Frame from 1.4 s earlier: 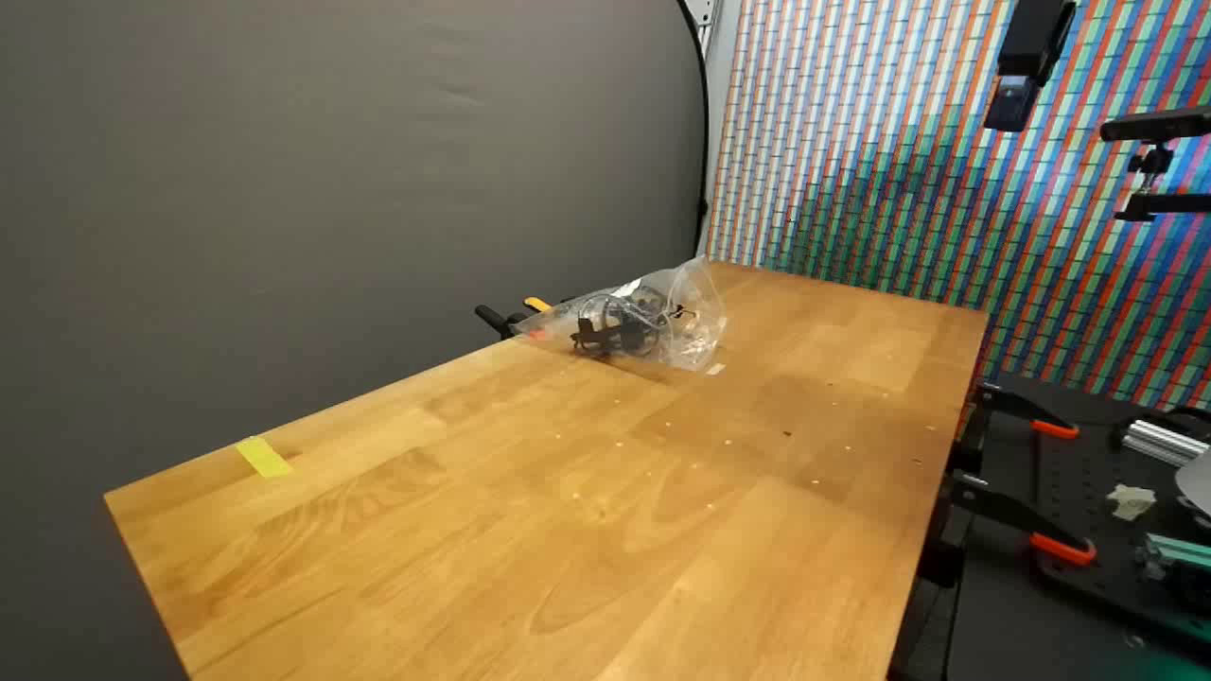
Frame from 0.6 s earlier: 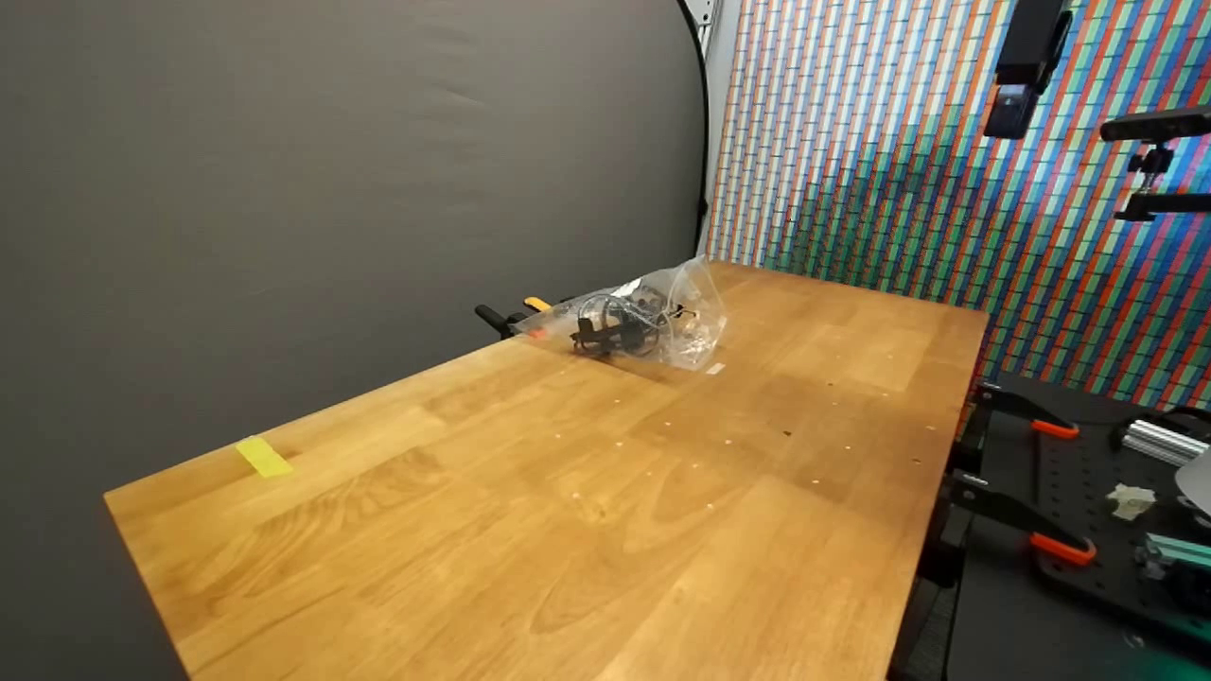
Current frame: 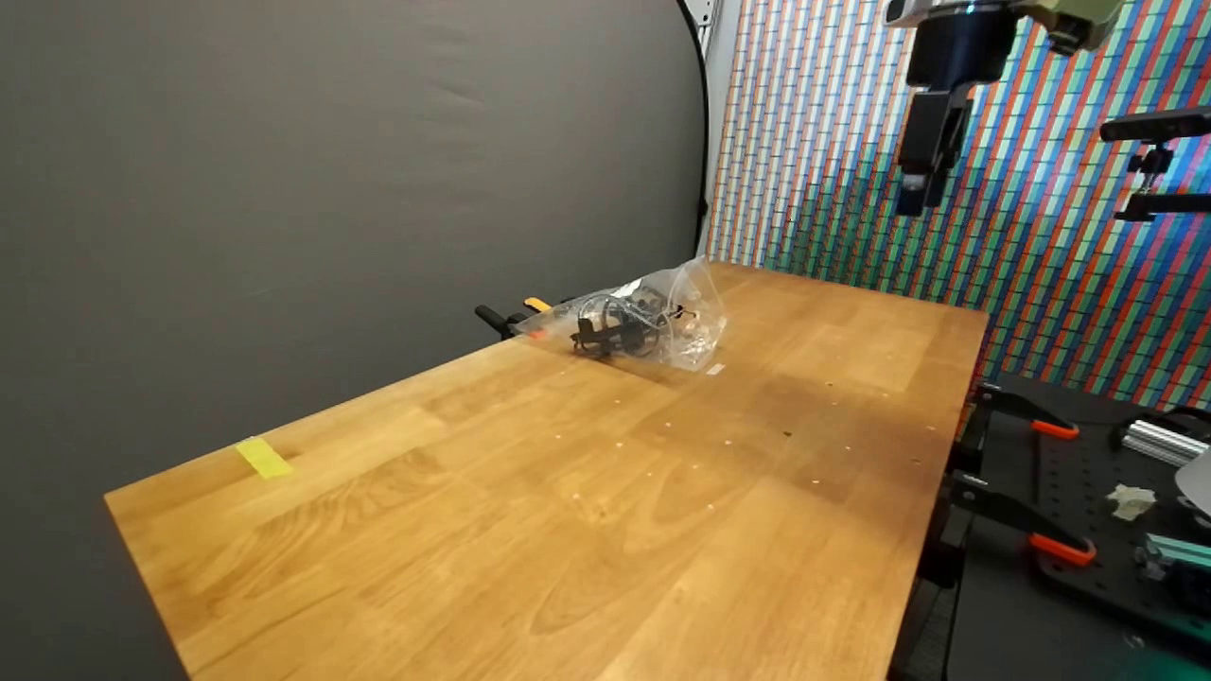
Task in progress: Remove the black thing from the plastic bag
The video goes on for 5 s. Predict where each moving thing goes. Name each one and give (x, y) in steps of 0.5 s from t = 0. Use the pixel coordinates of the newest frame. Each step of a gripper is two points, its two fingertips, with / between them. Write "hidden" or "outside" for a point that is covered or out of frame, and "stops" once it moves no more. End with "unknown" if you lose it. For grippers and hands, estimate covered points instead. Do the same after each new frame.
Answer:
gripper: (925, 206)/(908, 216) (819, 258)/(790, 271) (759, 298)/(715, 301) (729, 310)/(682, 308) (719, 306)/(669, 300) (711, 314)/(660, 301) (703, 312)/(653, 293) (695, 318)/(647, 298) (682, 328)/(645, 311) (659, 328)/(649, 324) (665, 327)/(658, 323)

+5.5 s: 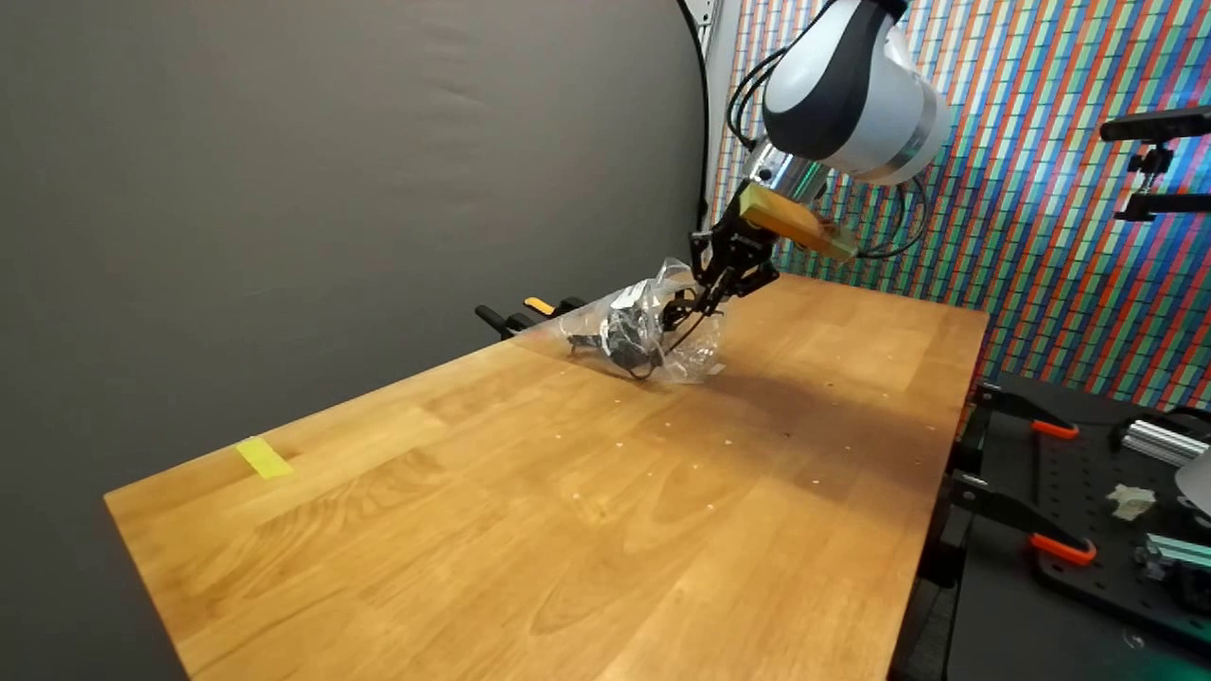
black cable with brackets: (645, 335) (675, 335) (699, 314) (742, 303) (850, 286) (874, 296) (865, 310) (831, 349) (810, 371) stops
gripper: (704, 313)/(696, 310) (757, 290)/(748, 287) (825, 229)/(816, 226) (888, 147)/(878, 143) (1046, 31)/(1035, 27) (1095, 43)/(1081, 44) (1045, 56)/(1032, 58) (912, 168)/(902, 169) (845, 238)/(838, 240) (823, 268)/(817, 269) (822, 279)/(816, 280)

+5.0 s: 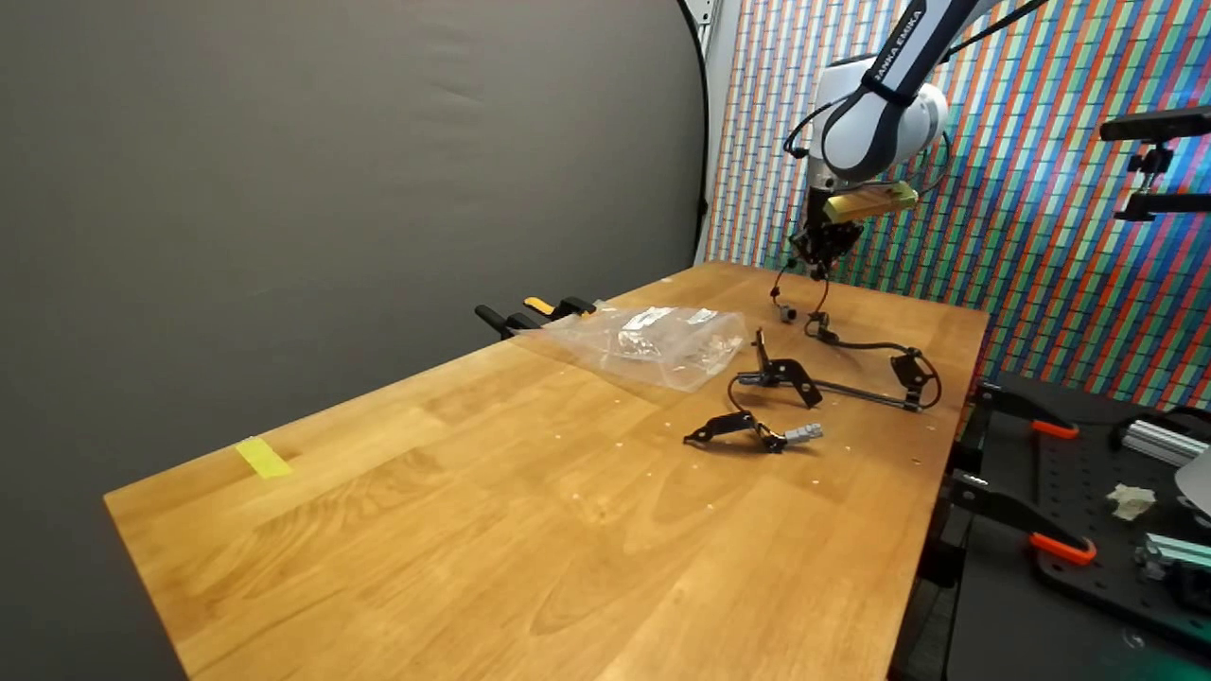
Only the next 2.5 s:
gripper: (822, 279)/(816, 280) (842, 278)/(815, 287) (837, 235)/(794, 246) (822, 193)/(774, 194) (797, 173)/(745, 157) (791, 147)/(740, 115)

